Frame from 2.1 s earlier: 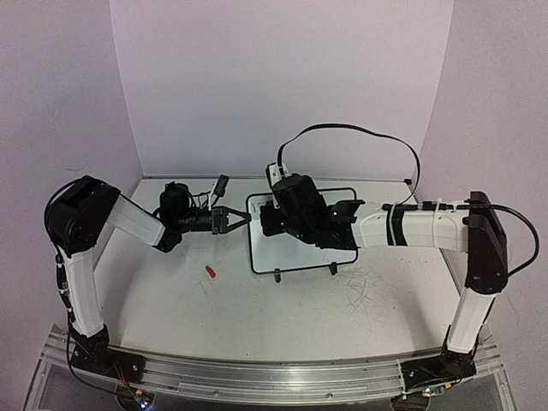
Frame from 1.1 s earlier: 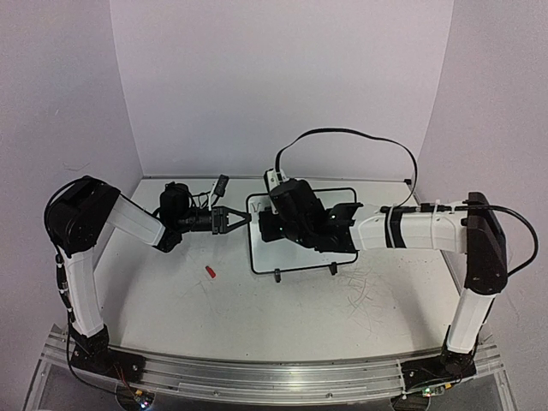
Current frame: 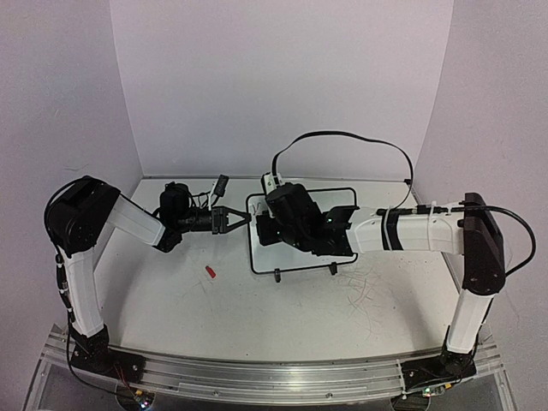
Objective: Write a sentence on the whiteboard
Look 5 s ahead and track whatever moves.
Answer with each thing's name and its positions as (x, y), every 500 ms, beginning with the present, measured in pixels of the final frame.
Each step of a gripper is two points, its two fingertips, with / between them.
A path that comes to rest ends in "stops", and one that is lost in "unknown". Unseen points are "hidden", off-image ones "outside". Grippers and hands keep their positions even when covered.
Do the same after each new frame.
marker pen: (260, 223) (261, 225) (263, 228) (269, 217) (269, 217) (268, 221) (267, 225) (267, 230) (269, 232) (271, 229) (271, 223)
robot's right gripper: (264, 219)/(266, 218) (264, 228)/(266, 227) (265, 226)/(267, 226) (270, 214)/(273, 213) (271, 215)/(273, 215) (270, 218)/(273, 218) (268, 219)/(270, 219) (269, 228)/(271, 228) (272, 228)/(274, 228) (274, 226)/(277, 225) (274, 218)/(277, 218)

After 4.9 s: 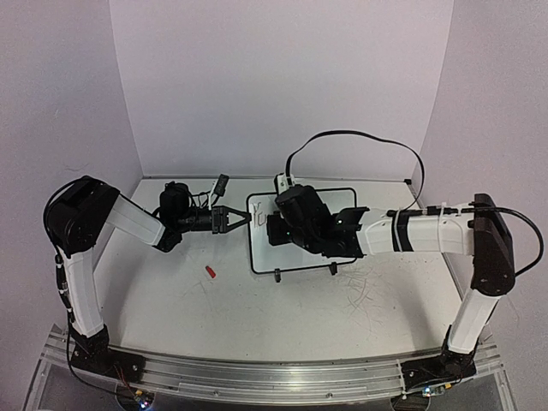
marker pen: (271, 223) (274, 221) (276, 218) (279, 215) (278, 216) (277, 218) (277, 221) (277, 225) (277, 227) (277, 231) (279, 231)
robot's right gripper: (274, 219)/(277, 219) (270, 218)/(273, 218) (278, 215)/(281, 214) (278, 212)/(281, 212) (277, 214)/(279, 213) (277, 215)/(280, 214) (277, 217)/(280, 216) (277, 221)/(279, 221) (277, 225)/(279, 224) (278, 229)/(281, 228) (281, 228)/(283, 228)

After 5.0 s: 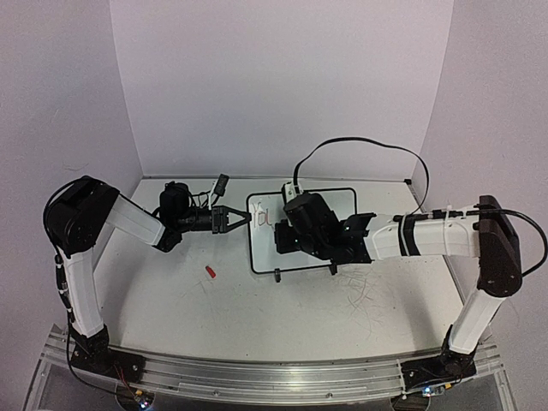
marker pen: (279, 231) (280, 220) (280, 219) (280, 225) (285, 232) (296, 219) (292, 218) (289, 217) stops
robot's right gripper: (281, 228)/(283, 228) (282, 220)/(284, 220) (282, 214)/(285, 213) (281, 222)/(284, 221) (286, 230)/(288, 230) (294, 216)/(296, 216) (287, 212)/(290, 211) stops

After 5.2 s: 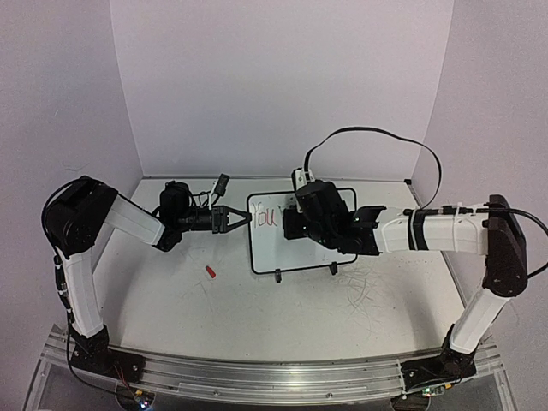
marker pen: (287, 217) (291, 219) (294, 218) (291, 215) (291, 216) (291, 222) (291, 229) (291, 229) (291, 224) (294, 218) (304, 220)
robot's right gripper: (288, 214)/(291, 213) (297, 208)/(299, 208) (294, 215)/(296, 215) (290, 212)/(293, 212) (292, 213)/(294, 213) (292, 220)/(295, 220) (292, 230)/(295, 229) (292, 226)/(295, 226) (293, 219)/(296, 219) (294, 216)/(297, 216) (306, 212)/(309, 212)

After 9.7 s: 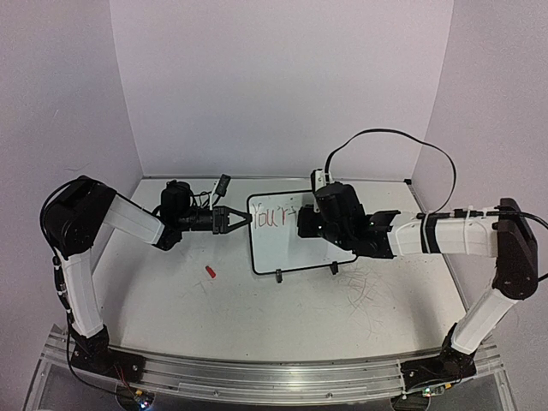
marker pen: (302, 215) (302, 217) (301, 220) (301, 224) (301, 229) (305, 232) (323, 220) (319, 228) (290, 247) (273, 254) (277, 250)
robot's right gripper: (302, 213)/(304, 213) (301, 214)/(303, 214) (300, 216)/(302, 216) (300, 223)/(302, 223) (301, 227)/(303, 227) (305, 231)/(307, 231) (321, 218)/(324, 218) (321, 222)/(324, 221) (283, 245)/(285, 245) (271, 253)/(273, 252) (275, 249)/(277, 248)

